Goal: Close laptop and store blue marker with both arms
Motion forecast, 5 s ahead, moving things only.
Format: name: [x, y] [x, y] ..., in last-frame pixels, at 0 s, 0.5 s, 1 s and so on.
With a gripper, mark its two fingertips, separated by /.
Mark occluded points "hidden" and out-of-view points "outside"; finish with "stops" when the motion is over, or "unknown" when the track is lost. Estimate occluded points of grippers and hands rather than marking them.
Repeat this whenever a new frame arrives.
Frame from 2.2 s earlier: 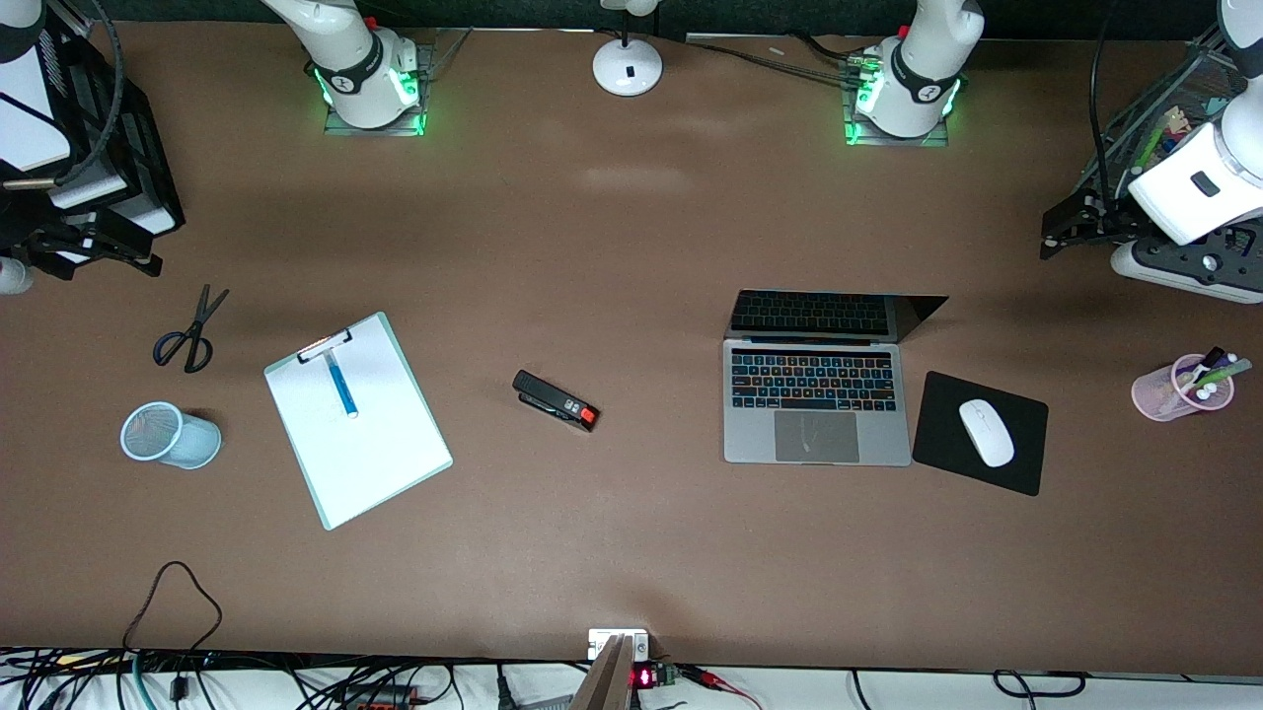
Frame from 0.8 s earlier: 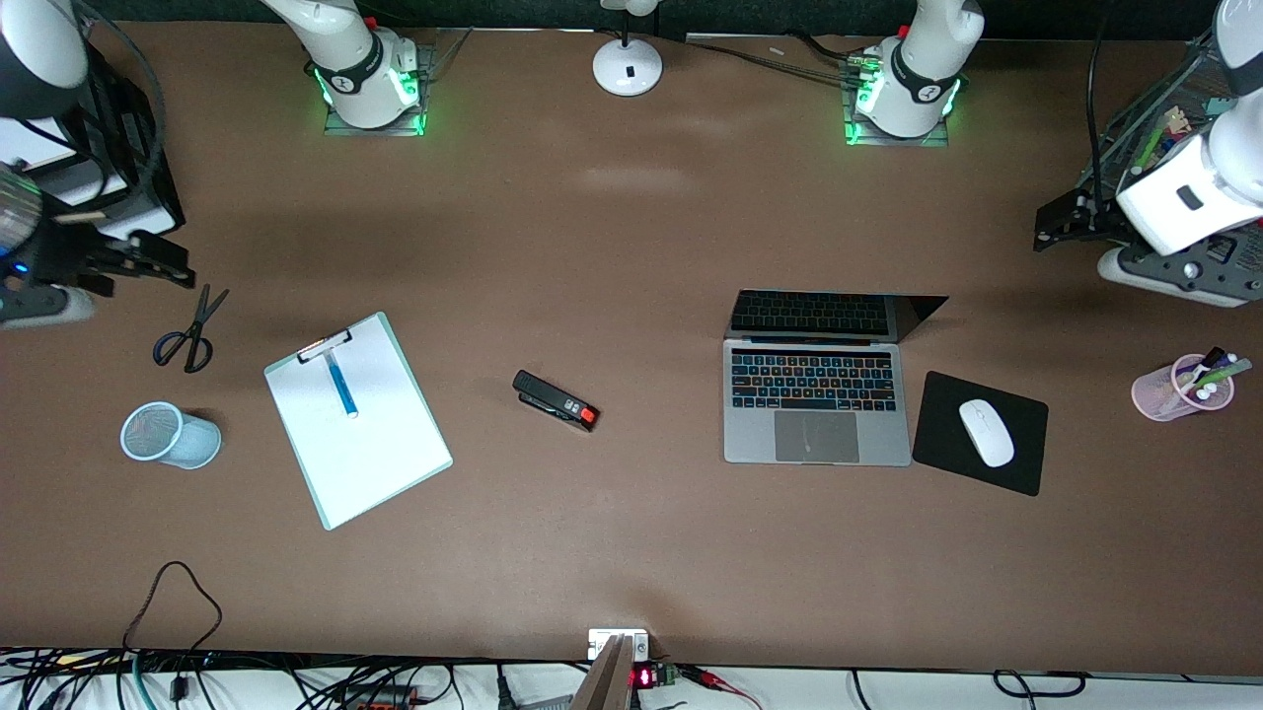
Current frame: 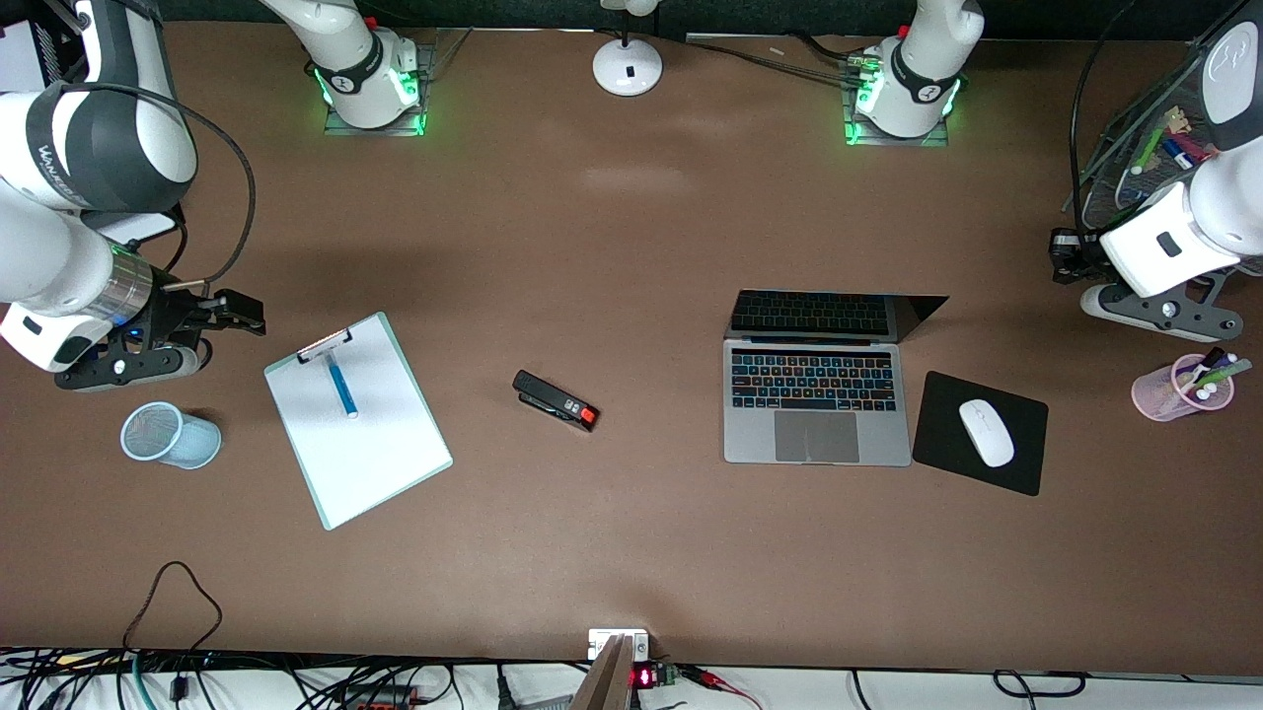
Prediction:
robot's left gripper: [1055, 273]/[1062, 275] [1037, 253]/[1042, 254] [932, 225]/[936, 226] [872, 254]/[876, 254] [830, 258]/[833, 258] [820, 280]/[823, 280] [831, 308]/[833, 308] [837, 338]/[837, 338] [824, 364]/[825, 364] [826, 395]/[826, 395] [818, 417]/[819, 417]
robot's right gripper: [192, 340]/[258, 329] [222, 349]/[288, 334] [250, 386]/[312, 370] [276, 407]/[332, 388] [305, 413]/[355, 389] [326, 408]/[356, 391] [333, 408]/[356, 394] [338, 408]/[353, 398] [341, 410]/[354, 401] [343, 409]/[352, 403] [331, 420]/[340, 414]

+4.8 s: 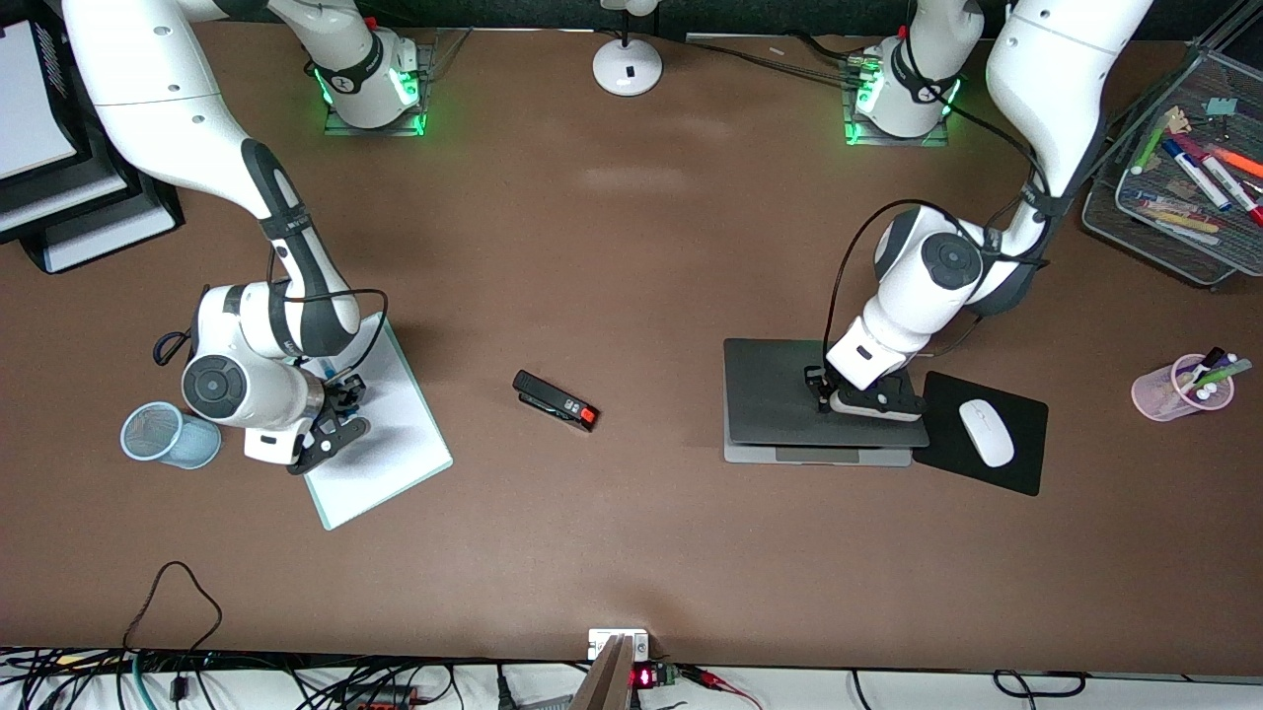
blue marker: [341, 385] [295, 398] [188, 398] [147, 406] [115, 410] [106, 426] [125, 436] [134, 431] [139, 422] [149, 426] [162, 433]
robot's left gripper: [821, 408]/[822, 408] [820, 428]/[821, 428] [819, 439]/[820, 439] [822, 442]/[823, 443] [849, 414]/[854, 415] [857, 355]/[890, 359] [855, 305]/[921, 313] [893, 251]/[969, 257] [1012, 267]/[1088, 278] [1066, 281]/[1138, 287] [1108, 227]/[1182, 232]
robot's right gripper: [342, 411]/[350, 406] [306, 421]/[315, 416] [239, 414]/[249, 406] [178, 411]/[186, 400] [137, 417]/[144, 406] [128, 443]/[135, 431] [153, 452]/[160, 441] [159, 446]/[165, 436] [166, 436]/[172, 426] [162, 431]/[172, 414] [142, 442]/[170, 388]

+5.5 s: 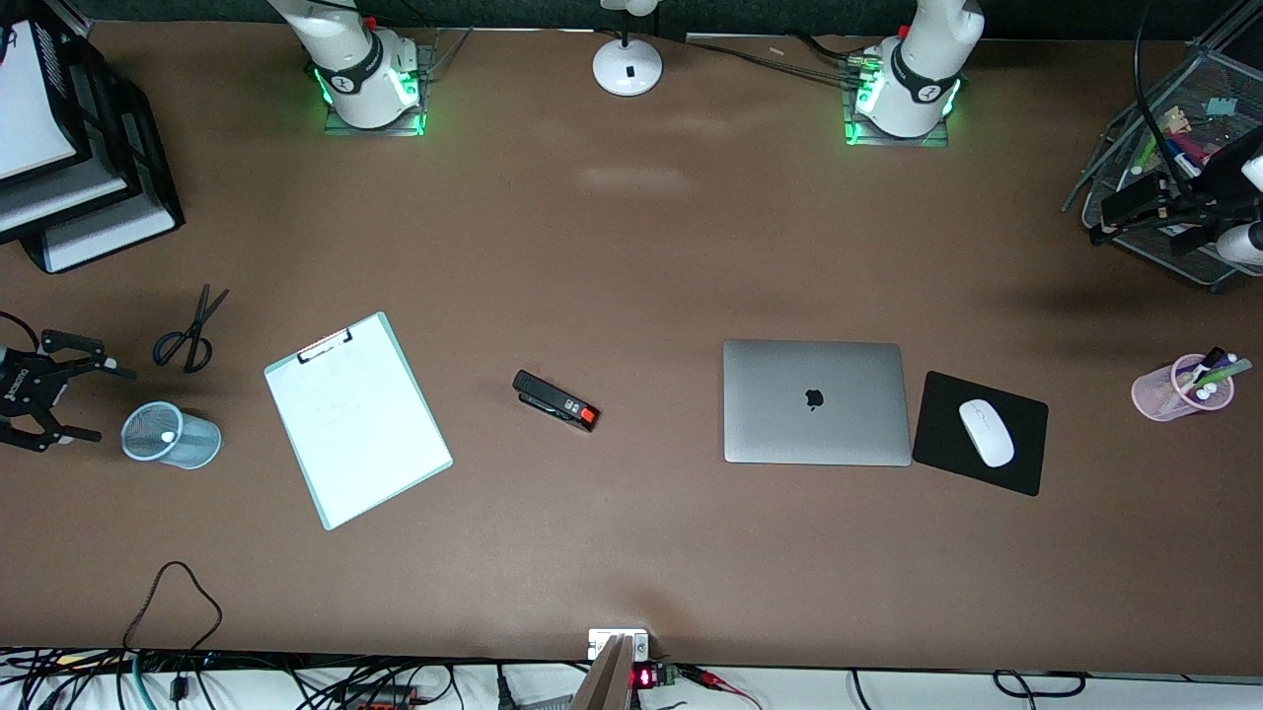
robot's right gripper: [106, 434]/[138, 378] [121, 431]/[161, 377] [167, 408]/[211, 364] [214, 391]/[267, 359] [239, 362]/[301, 338] [235, 348]/[304, 327] [208, 336]/[278, 318] [198, 335]/[269, 318] [154, 316]/[231, 311] [128, 294]/[206, 299] [124, 273]/[200, 278]

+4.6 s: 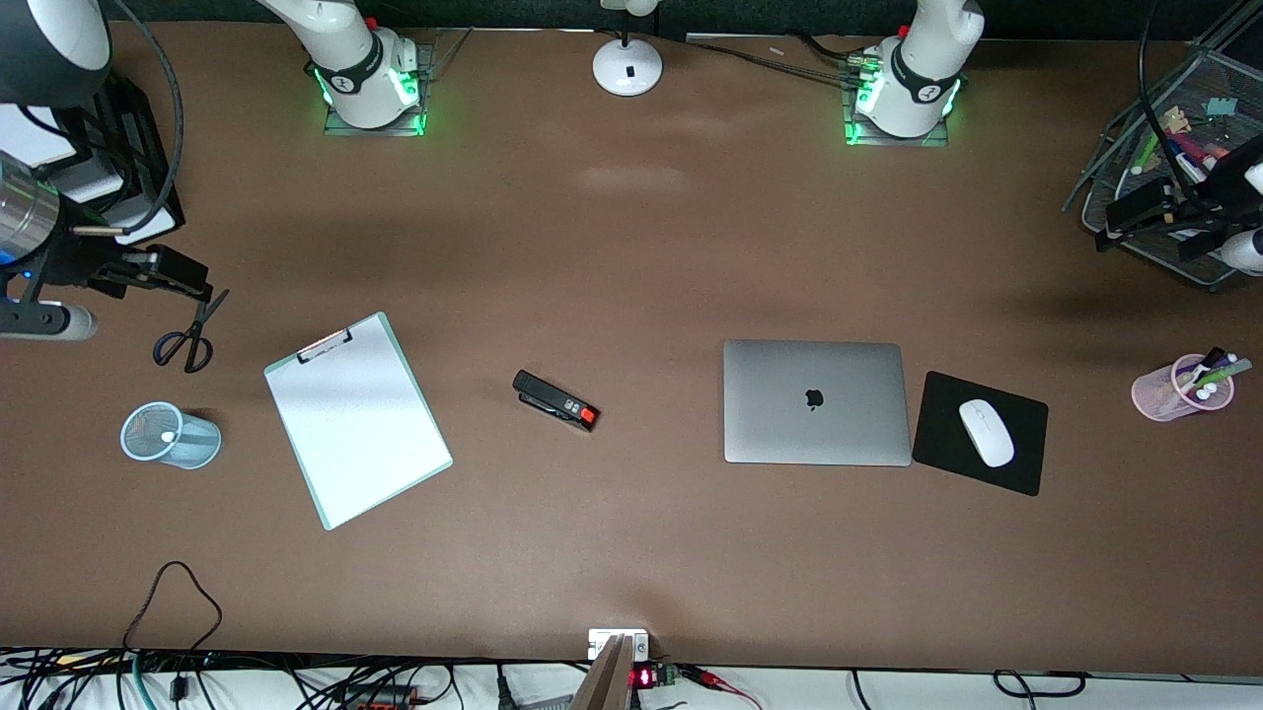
robot's right gripper: [126, 290]/[204, 295] [122, 272]/[197, 278] [116, 276]/[192, 282] [119, 278]/[195, 281] [129, 281]/[205, 283] [122, 282]/[198, 284] [116, 278]/[193, 279] [111, 277]/[188, 278] [102, 267]/[179, 266] stops

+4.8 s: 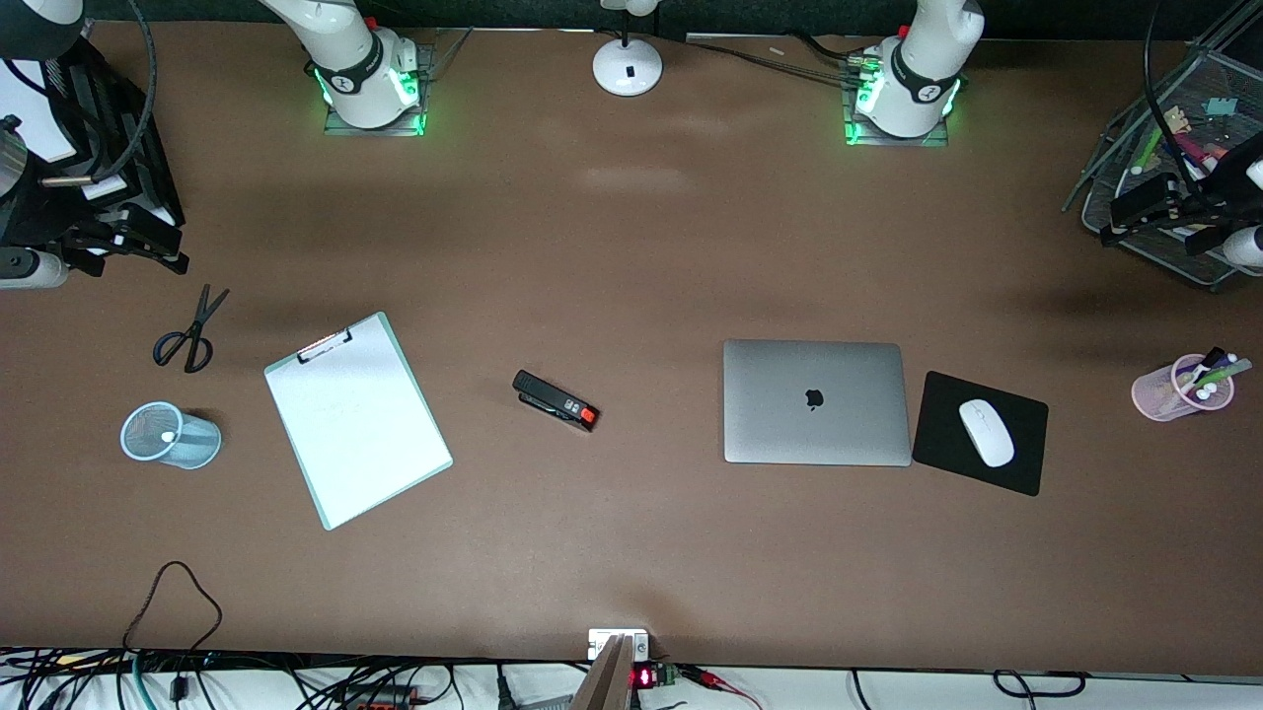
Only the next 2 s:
robot's left gripper: [1105, 239]/[1184, 247] [1105, 239]/[1187, 247] [1073, 239]/[1156, 248] stops

